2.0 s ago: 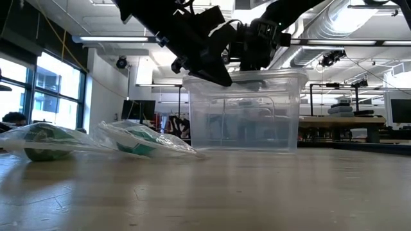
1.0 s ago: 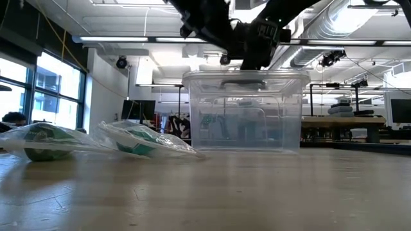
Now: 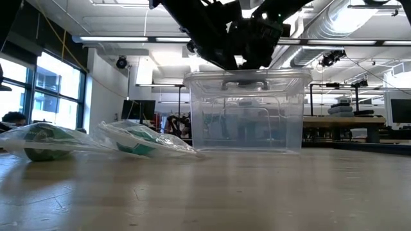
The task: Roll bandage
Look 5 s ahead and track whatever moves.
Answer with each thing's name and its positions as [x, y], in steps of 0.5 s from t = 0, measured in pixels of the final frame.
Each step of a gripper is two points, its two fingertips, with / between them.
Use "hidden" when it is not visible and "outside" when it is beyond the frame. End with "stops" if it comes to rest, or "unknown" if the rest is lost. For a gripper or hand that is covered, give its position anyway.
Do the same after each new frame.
clear lid with black handle: [248, 78] [249, 74] [264, 40] [299, 62] [344, 134] [345, 152] [347, 169] stops
bagged teal bandage roll: [144, 141] [144, 141] [144, 141] [144, 141] [144, 141] [144, 141] [144, 141] [144, 141] [145, 141] [170, 93] [235, 39]
robot's left gripper: [236, 73]/[237, 74] [237, 37]/[238, 37] outside outside outside outside outside [129, 97]/[113, 107] [145, 139]/[136, 153] [165, 39]/[165, 39] [230, 1]/[230, 1]
robot's right gripper: [246, 77]/[242, 88] [245, 77]/[244, 78] [251, 43]/[250, 46] outside outside [391, 136]/[363, 145] [385, 87]/[355, 102] [357, 47]/[329, 62] [361, 52]/[334, 66] outside/[380, 46] outside

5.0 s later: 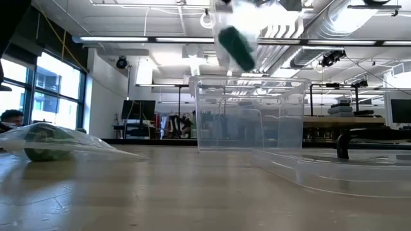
bagged teal bandage roll: [235, 39] [226, 63] [223, 91] [221, 118] stops
bagged dark green bandage roll: [54, 142] [54, 142] [54, 142] [54, 142] [54, 142] [57, 146] [139, 139] [137, 139] [148, 141] [157, 142] [161, 141]
robot's left gripper: [230, 1]/[230, 1] [226, 36]/[226, 36] [209, 47]/[209, 47] [217, 55]/[226, 53] [166, 20]/[174, 15] [38, 128]/[39, 134] [156, 83]/[158, 83] [89, 119]/[89, 120] [111, 147]/[112, 147] [96, 135]/[96, 135] [116, 136]/[116, 136]
robot's right gripper: outside outside outside outside outside outside outside [210, 92]/[202, 88] [184, 126]/[178, 115] [195, 128]/[186, 115] [206, 154]/[194, 134]

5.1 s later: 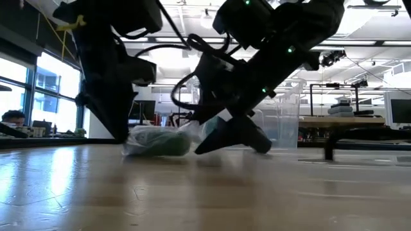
clear lid with black handle: [340, 175] [337, 176] [333, 178] [331, 179] [331, 179] [331, 179] [331, 179] [331, 179] [309, 140] [282, 90] [256, 41]
bagged dark green bandage roll: [161, 141] [199, 107] [237, 73] [263, 73] [265, 112] [261, 122] [260, 123] stops
robot's left gripper: [122, 141]/[122, 141] [94, 105]/[94, 105] [99, 72]/[99, 72] [108, 75]/[108, 75] [111, 74]/[111, 74] [111, 74]/[111, 74] [113, 68]/[113, 68] [149, 73]/[149, 73] [148, 103]/[148, 103] [162, 5]/[162, 5] [151, 13]/[151, 13]
robot's right gripper: [200, 158]/[191, 136] [188, 112]/[187, 111] outside [264, 59]/[264, 59] [268, 84]/[268, 84] [270, 75]/[263, 65] [305, 4]/[296, 8] outside/[403, 65] [407, 181]/[373, 172] [301, 13]/[300, 14] [250, 37]/[250, 37]

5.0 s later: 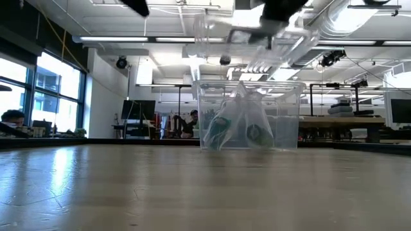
clear plastic bin: [249, 116] [249, 116] [250, 116] [254, 116] [257, 116] [256, 116] [251, 116] [246, 116] stops
clear lid with black handle: [256, 41] [250, 67] [249, 84] [254, 88] [257, 89] [256, 90] [251, 90] [246, 89] stops
bagged teal bandage roll: [223, 120] [223, 121] [225, 122] [230, 123] [233, 123] [232, 124] [229, 124] [224, 124] stops
bagged dark green bandage roll: [258, 124] [258, 124] [260, 125] [264, 125] [267, 126] [266, 126] [263, 126] [258, 126] stops
robot's left gripper: [151, 13]/[151, 13] [164, 48]/[164, 48] [176, 49]/[176, 49] [180, 47]/[180, 47] [193, 44]/[193, 44] [221, 81]/[221, 81] [215, 96]/[215, 96] [206, 67]/[206, 67] [165, 54]/[165, 54] [120, 43]/[120, 43] [113, 63]/[113, 63]
robot's right gripper: [250, 37]/[250, 37] [243, 82]/[243, 83] [243, 84]/[243, 84] [250, 90]/[250, 91] [255, 67]/[252, 72] [276, 76]/[275, 78] [268, 71]/[268, 72] [234, 90]/[234, 90] [257, 34]/[257, 34] outside [330, 37]/[330, 37]

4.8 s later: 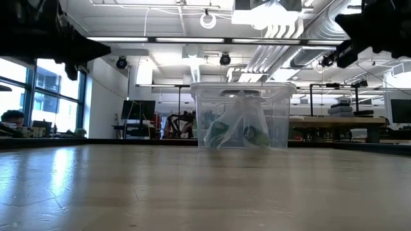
robot's left gripper: [113, 50]/[113, 50] [114, 72]/[114, 72] [114, 73]/[114, 73] [112, 50]/[112, 50] [113, 57]/[113, 57] [113, 63]/[113, 63] stops
robot's right gripper: [338, 16]/[338, 16] [318, 54]/[318, 54] [315, 65]/[315, 65] [320, 57]/[320, 57] [324, 55]/[324, 55] stops

